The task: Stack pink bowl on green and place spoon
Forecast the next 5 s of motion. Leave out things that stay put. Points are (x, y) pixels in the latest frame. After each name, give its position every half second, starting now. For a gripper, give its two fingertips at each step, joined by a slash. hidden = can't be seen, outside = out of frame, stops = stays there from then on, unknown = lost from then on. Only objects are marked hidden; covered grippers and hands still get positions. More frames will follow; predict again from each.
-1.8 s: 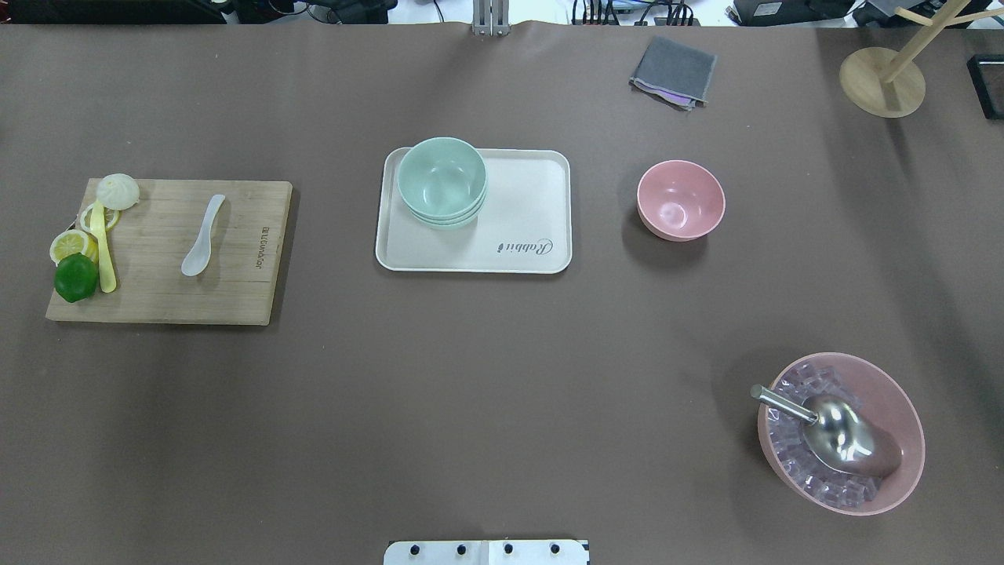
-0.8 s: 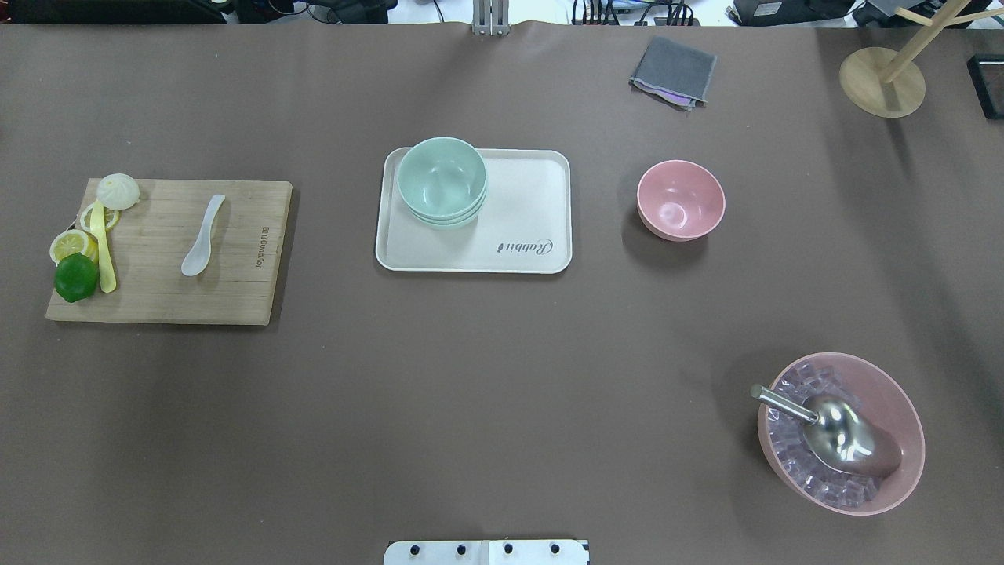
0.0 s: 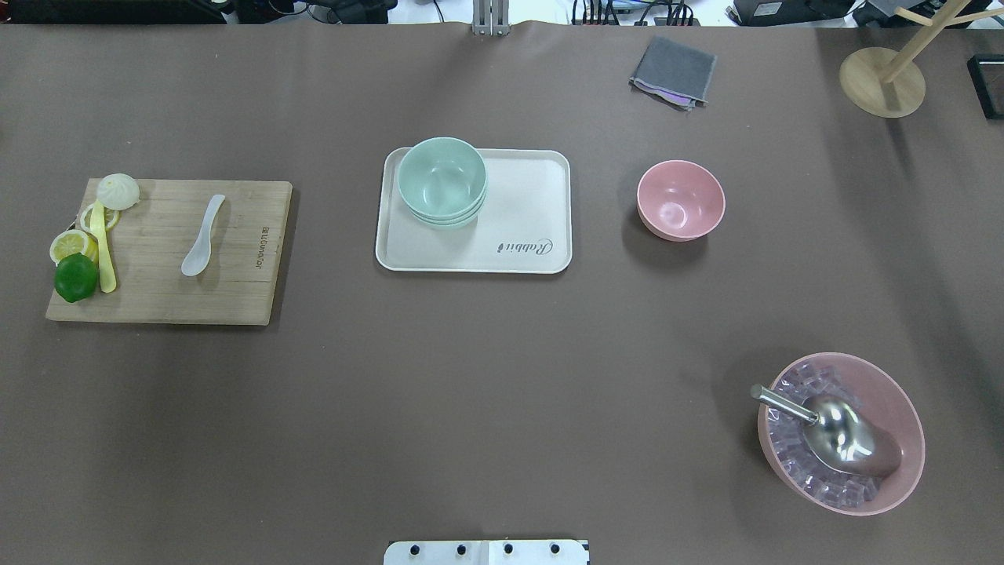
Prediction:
small pink bowl: (681, 201) (681, 201) (681, 201) (681, 201) (681, 201) (681, 201) (681, 201) (680, 199) (678, 193) (676, 187) (664, 170)
robot's left gripper: outside outside outside outside outside outside outside/(42, 132) (11, 132)/(65, 138) (13, 132)/(67, 138) (14, 132)/(68, 138) (29, 131)/(83, 136)
robot's right gripper: outside outside outside outside outside (961, 135)/outside (835, 167)/(875, 157) (738, 183)/(784, 180) (698, 200)/(744, 200) (715, 207)/(729, 208) (699, 177)/(701, 178)

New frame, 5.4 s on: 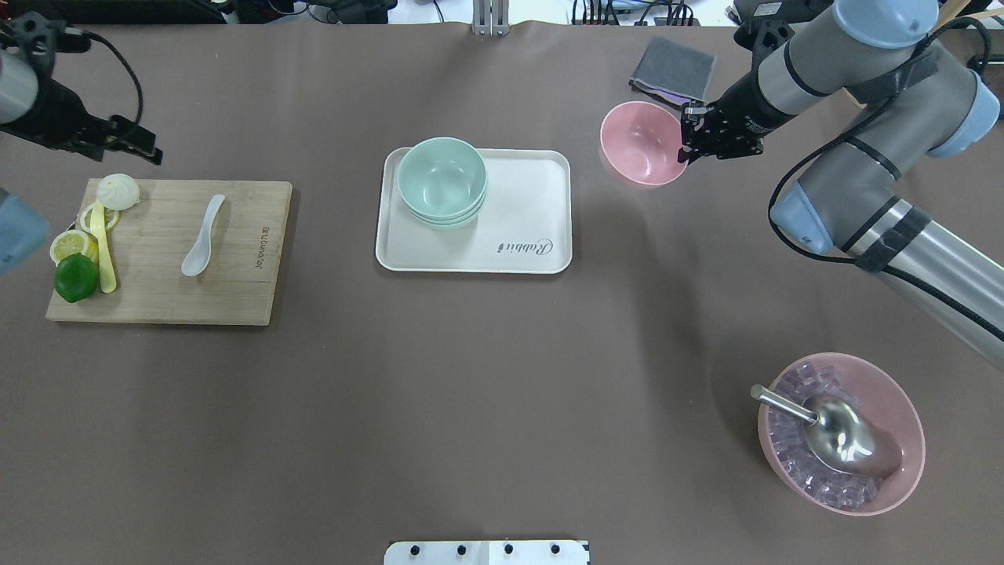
small pink bowl: (645, 144) (626, 130) (585, 104) (544, 111) (526, 116) (519, 119) (485, 137) (442, 148) (429, 147) (431, 147) (442, 149)
white soup spoon: (202, 240) (202, 240) (202, 240) (202, 240) (202, 240) (200, 239) (175, 192) stops
robot's left gripper: (102, 153)/(157, 158) (172, 193)/(225, 202) (184, 203)/(227, 212) (194, 209)/(223, 215) (202, 214)/(224, 219) (211, 217)/(220, 218) (186, 171)/(195, 171) stops
robot's right gripper: (681, 159)/(683, 160) (665, 146)/(667, 147) (623, 124)/(625, 126) (585, 129)/(587, 130) (569, 134)/(571, 135) (563, 136)/(565, 137) (530, 152)/(533, 153) (485, 163)/(487, 164) (473, 163)/(475, 164) (473, 163)/(476, 164) (486, 167)/(488, 167)

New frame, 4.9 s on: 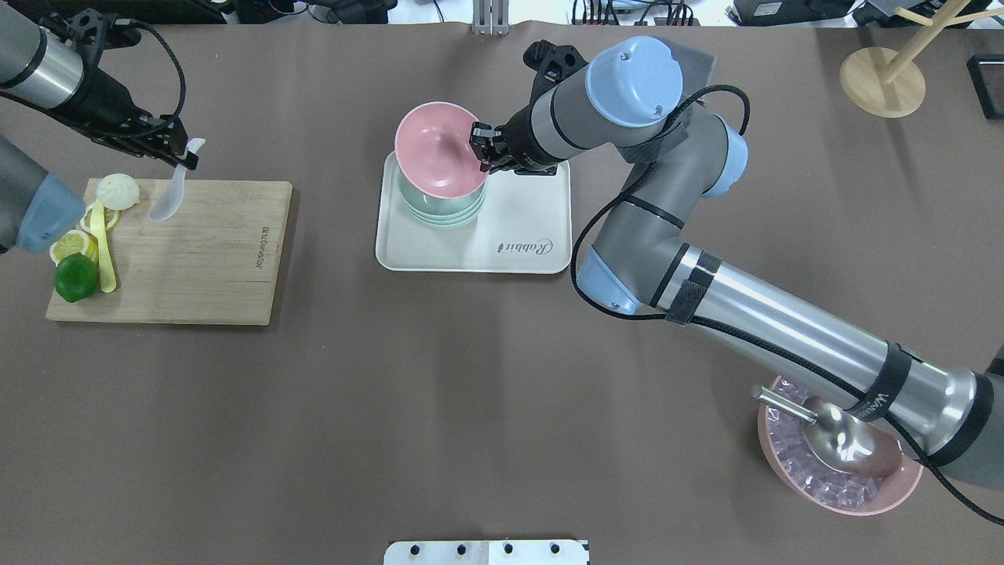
small pink bowl: (442, 149) (442, 151) (441, 167) stops
white soup spoon: (176, 185) (174, 185) (174, 185) (196, 176) (277, 148) (365, 155) (424, 155) (433, 160) (439, 164) stops
robot's left gripper: (185, 163)/(194, 163) (183, 163)/(192, 163) (183, 164)/(192, 163) (194, 156)/(203, 155) (282, 123)/(291, 121) (371, 130)/(380, 129) (427, 127)/(436, 127) (446, 118)/(456, 118) (446, 110)/(463, 109) (417, 101)/(469, 100) (342, 91)/(394, 91)
robot's right gripper: (485, 166)/(487, 167) (486, 167)/(488, 168) (468, 158)/(491, 168) (455, 144)/(507, 170) (509, 127)/(561, 153) (599, 135)/(648, 151) (614, 135)/(662, 149) (614, 135)/(662, 149) (613, 135)/(662, 149) (622, 125)/(671, 140) (743, 103)/(792, 111)

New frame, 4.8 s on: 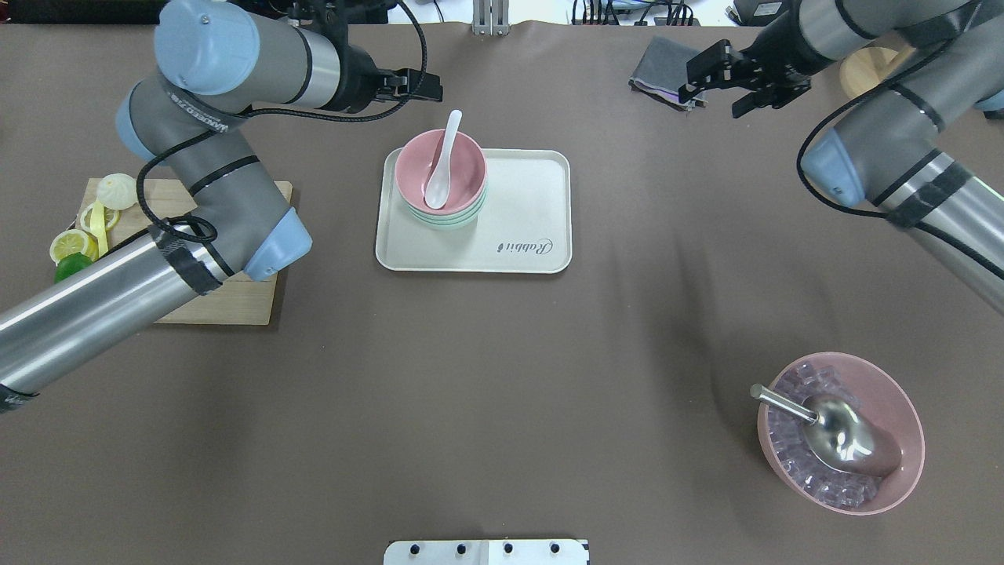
robot's left gripper: (382, 93)/(434, 93) (235, 88)/(285, 97) (47, 95)/(96, 108) outside/(40, 130) outside outside outside outside outside outside outside
robot's right gripper: (684, 100)/(733, 113) (861, 135)/(909, 134) (992, 185)/outside outside outside outside outside outside outside outside outside

